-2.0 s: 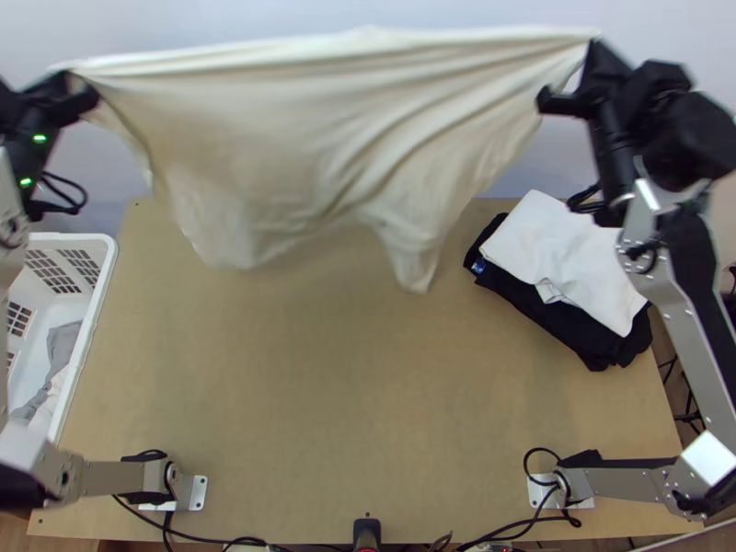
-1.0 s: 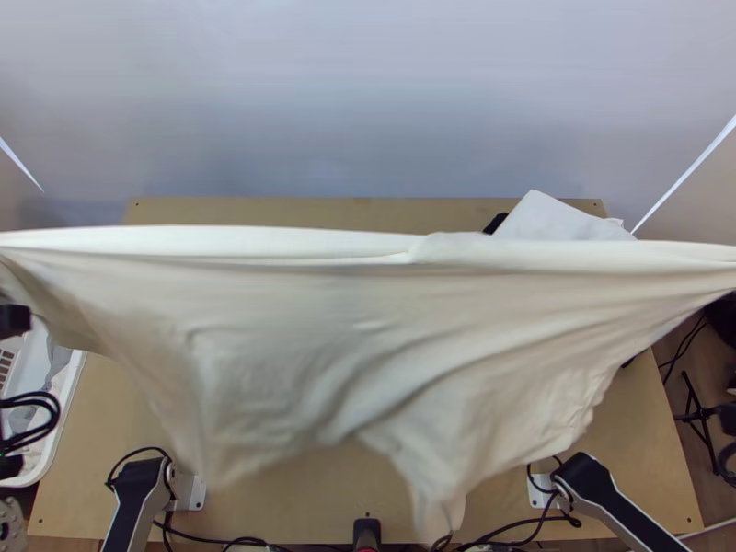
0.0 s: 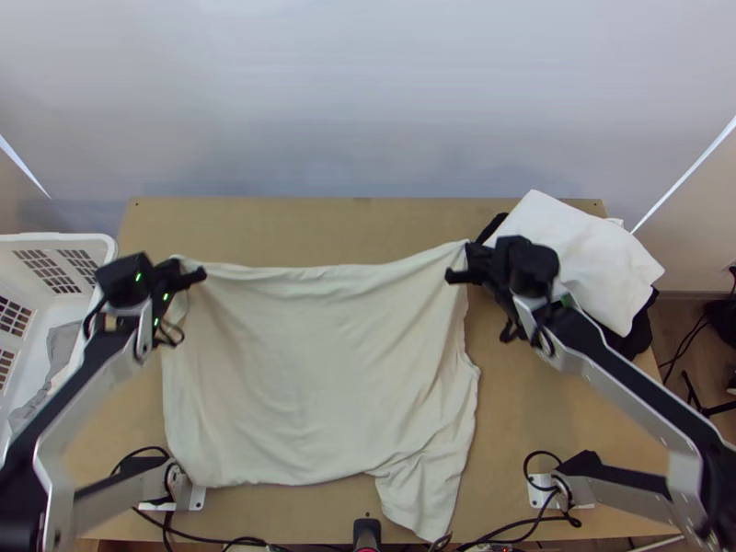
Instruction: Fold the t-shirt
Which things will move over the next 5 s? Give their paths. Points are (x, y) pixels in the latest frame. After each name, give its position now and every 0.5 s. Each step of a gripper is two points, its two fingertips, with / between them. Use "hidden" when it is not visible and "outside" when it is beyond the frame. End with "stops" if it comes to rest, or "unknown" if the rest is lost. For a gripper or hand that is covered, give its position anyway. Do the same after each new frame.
cream t-shirt: (324, 375) (324, 325) (321, 302) stops
robot's left gripper: (176, 259)/(176, 259) (187, 219)/(187, 219) (198, 205)/(198, 205) (178, 191)/(210, 180) (154, 191)/(188, 177) (147, 202)/(182, 187) (132, 211)/(168, 194) (130, 212)/(166, 195) (124, 215)/(160, 197) (115, 238)/(151, 221) (125, 289)/(160, 286)
robot's right gripper: (466, 243)/(467, 243) (463, 213)/(464, 213) (457, 195)/(458, 195) (457, 176)/(479, 180) (468, 258)/(502, 272) (463, 360)/(486, 370) (447, 377)/(461, 383) (436, 372)/(452, 378) (431, 370)/(446, 376) (437, 370)/(438, 370) (443, 365)/(443, 365)

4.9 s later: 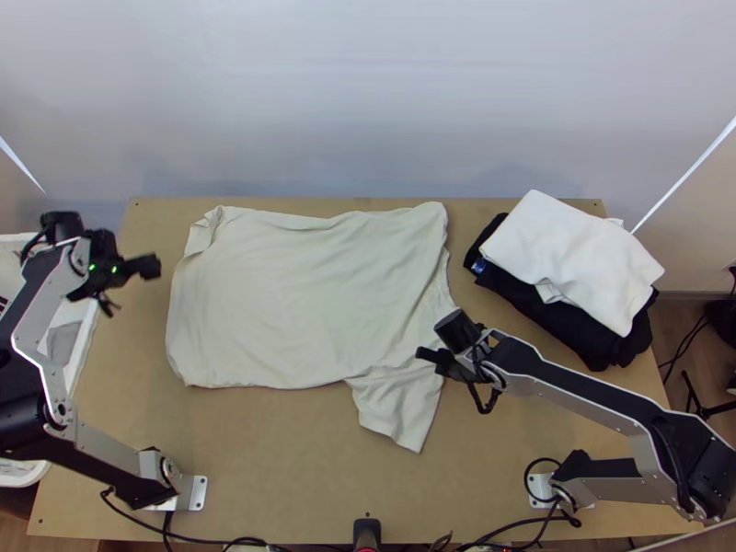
cream t-shirt: (320, 306) (321, 304) (322, 302) (323, 299) (324, 296) (324, 296) (324, 296) (324, 296) (324, 296) (324, 295) (323, 286)
robot's left gripper: (125, 279)/(161, 272) (118, 314)/(146, 328) (127, 332)/(146, 359) (160, 340)/(174, 370) (165, 346)/(177, 376) (176, 381)/(186, 401) (179, 384)/(200, 387) (181, 378)/(203, 377) (182, 388)/(204, 391) (193, 375)/(204, 376) (184, 360)/(184, 360)
robot's right gripper: (441, 366)/(441, 366) (451, 353)/(452, 353) (455, 348)/(455, 348) (462, 328)/(462, 328) (470, 322)/(470, 322) (469, 324)/(469, 324) (469, 330)/(469, 330) (468, 331)/(468, 331) (467, 330)/(467, 330) (468, 332)/(469, 332) (472, 326)/(472, 326)

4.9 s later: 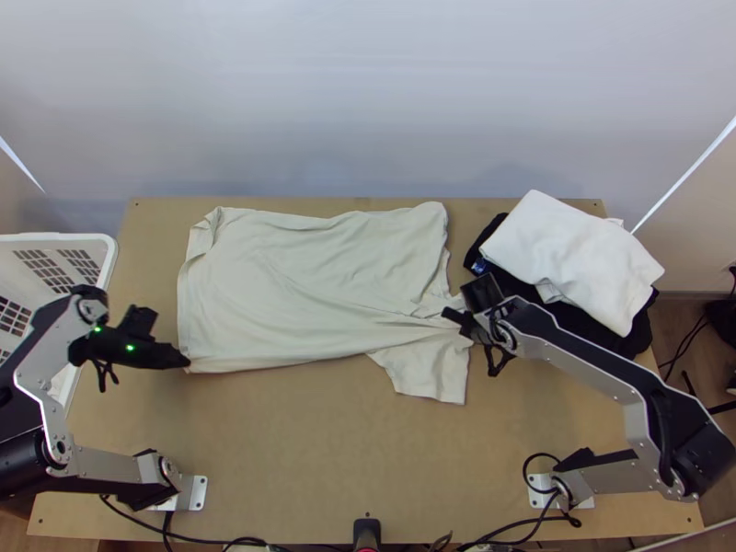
cream t-shirt: (324, 293) (317, 257) (310, 195) (305, 116) (342, 181) (346, 244) (341, 297) (336, 351) (334, 341) (332, 337) (331, 335)
robot's left gripper: (189, 366)/(189, 366) (162, 304)/(162, 304) (123, 168)/(123, 168) (1, 48)/(1, 48) outside (14, 247)/(14, 247) (154, 286)/(154, 286) (179, 240)/(179, 240) (198, 238)/(198, 238) (201, 227)/(201, 227) (201, 234)/(201, 234)
robot's right gripper: (470, 330)/(471, 330) (480, 263)/(480, 263) (492, 146)/(492, 146) outside outside (659, 203)/(659, 202) (476, 253)/(476, 253) (457, 235)/(458, 235) (456, 239)/(456, 239) (455, 228)/(455, 229) (453, 228)/(453, 228)

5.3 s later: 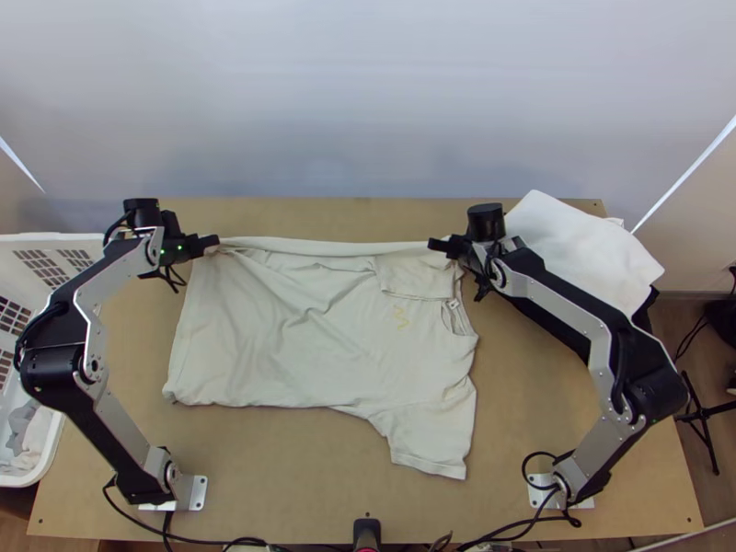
robot's left gripper: (202, 247)/(202, 247) (184, 252)/(184, 252) (187, 252)/(187, 252) (192, 244)/(192, 244) (195, 265)/(195, 265) (193, 284)/(193, 284) (193, 295)/(193, 295) (175, 298)/(200, 294) (164, 290)/(193, 285) (169, 289)/(197, 280) (162, 294)/(190, 284)
robot's right gripper: (452, 242)/(452, 243) (455, 261)/(455, 261) (455, 269)/(455, 269) (473, 248)/(473, 248) (471, 255)/(471, 255) (470, 281)/(470, 281) (470, 300)/(470, 300) (458, 323)/(486, 322) (466, 385)/(505, 386) (466, 420)/(483, 422) (468, 423)/(482, 424)

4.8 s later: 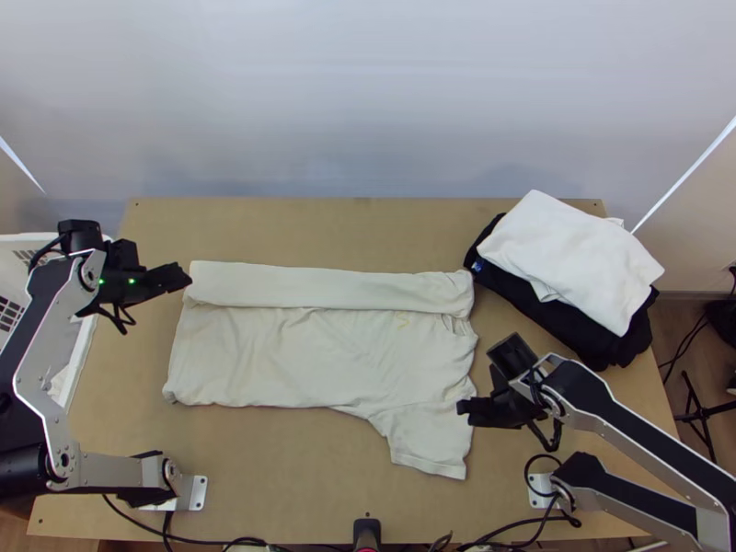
robot's left gripper: (164, 292)/(192, 282) (161, 298)/(189, 287) (163, 338)/(191, 337) (146, 383)/(163, 392) (153, 396)/(165, 406) (166, 394)/(177, 403) (176, 399)/(176, 399) (168, 397)/(168, 397) (159, 399)/(159, 399) (162, 376)/(162, 376) (172, 343)/(172, 343)
robot's right gripper: (467, 423)/(479, 424) (467, 421)/(480, 422) (467, 420)/(469, 420) (467, 421)/(467, 421) (464, 420)/(464, 420) (461, 421)/(462, 421) (465, 418)/(465, 418) (477, 408)/(477, 408) (479, 408)/(480, 408) (470, 392)/(470, 392) (461, 374)/(461, 374)

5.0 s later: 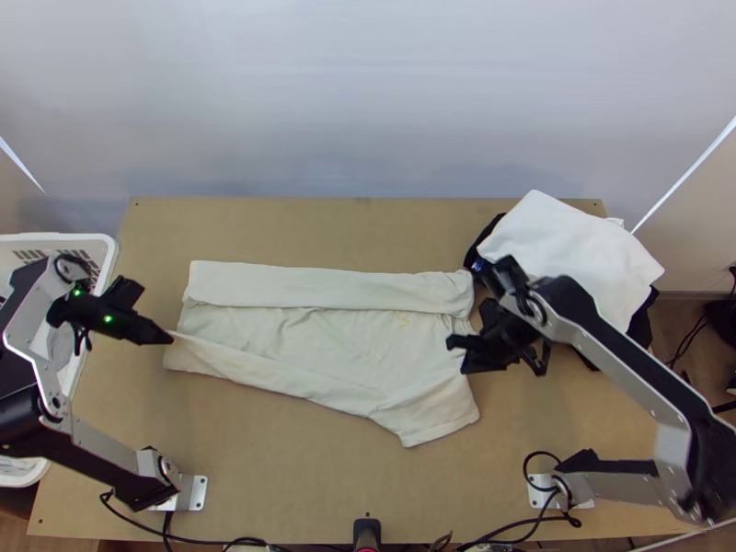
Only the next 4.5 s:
cream t-shirt: (333, 342) (330, 331) (323, 315) (320, 305) stops
robot's left gripper: (172, 343)/(172, 343) (178, 319)/(178, 319) (176, 298)/(176, 298) (173, 276)/(173, 276) (171, 276)/(171, 276) (160, 284)/(160, 284) (150, 290)/(150, 290) (156, 279)/(156, 279) (173, 274)/(173, 274) (167, 271)/(184, 267)
robot's right gripper: (461, 374)/(461, 374) (448, 335)/(449, 335) (444, 300)/(444, 300) (451, 271)/(451, 271) (458, 273)/(458, 273) (472, 282)/(472, 282) (478, 280)/(478, 280) (464, 267)/(464, 267) (456, 253)/(456, 253) (440, 235)/(470, 243)

